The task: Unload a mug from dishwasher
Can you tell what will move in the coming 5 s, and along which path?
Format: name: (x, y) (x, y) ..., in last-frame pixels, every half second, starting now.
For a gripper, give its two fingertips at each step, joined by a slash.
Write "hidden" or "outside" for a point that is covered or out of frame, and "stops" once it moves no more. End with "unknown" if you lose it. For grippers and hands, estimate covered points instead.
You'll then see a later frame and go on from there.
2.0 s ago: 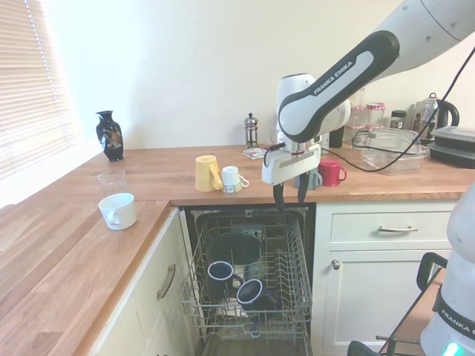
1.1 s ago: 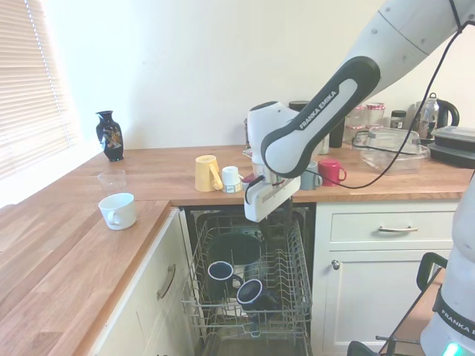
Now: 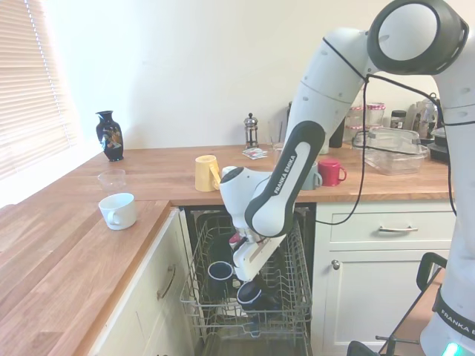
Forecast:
dark blue mug with white print: (258, 300) (258, 300) (258, 300) (258, 300) (258, 300) (258, 300) (258, 300) (257, 301) (254, 299) (250, 296) (250, 283)
robot gripper: (269, 294)/(283, 272) (272, 303)/(284, 283) (271, 309)/(281, 289) (269, 311)/(278, 292) (268, 309)/(275, 294) (268, 304)/(272, 296) (267, 301)/(271, 295) (267, 298)/(270, 294) (265, 292)/(268, 289) (263, 284)/(266, 281) (259, 271)/(263, 268)

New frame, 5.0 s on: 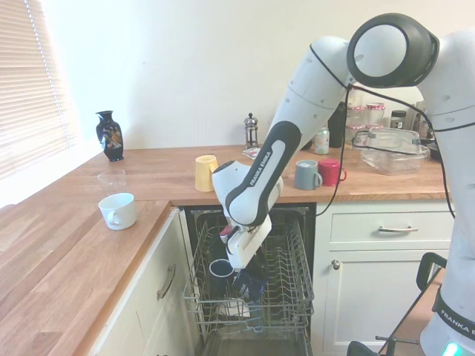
dark blue mug with white print: (250, 283) (249, 262) (254, 249) (258, 228) (272, 192) (278, 175) (282, 170) (282, 175) (281, 169) (278, 170) (280, 174)
robot gripper: (259, 271)/(263, 268) (253, 250)/(257, 248) (254, 236)/(258, 234) (258, 214)/(262, 212) (270, 179)/(274, 178) (275, 162)/(280, 160) (278, 159)/(282, 157) (275, 164)/(279, 163) (274, 159)/(278, 157) (270, 161)/(274, 159) (271, 165)/(275, 162)

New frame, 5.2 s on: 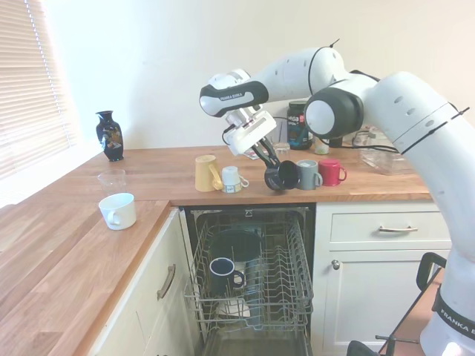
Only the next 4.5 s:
dark blue mug with white print: (281, 175) (281, 176) (277, 178) (273, 178) (267, 178) (265, 178) stops
robot gripper: (272, 166)/(276, 164) (269, 168)/(273, 166) (263, 176)/(267, 173) (260, 178)/(264, 174) (256, 178)/(261, 174) (253, 176)/(261, 171) (251, 174)/(261, 169) (247, 162)/(262, 156) (242, 152)/(262, 148) (247, 181)/(268, 176)

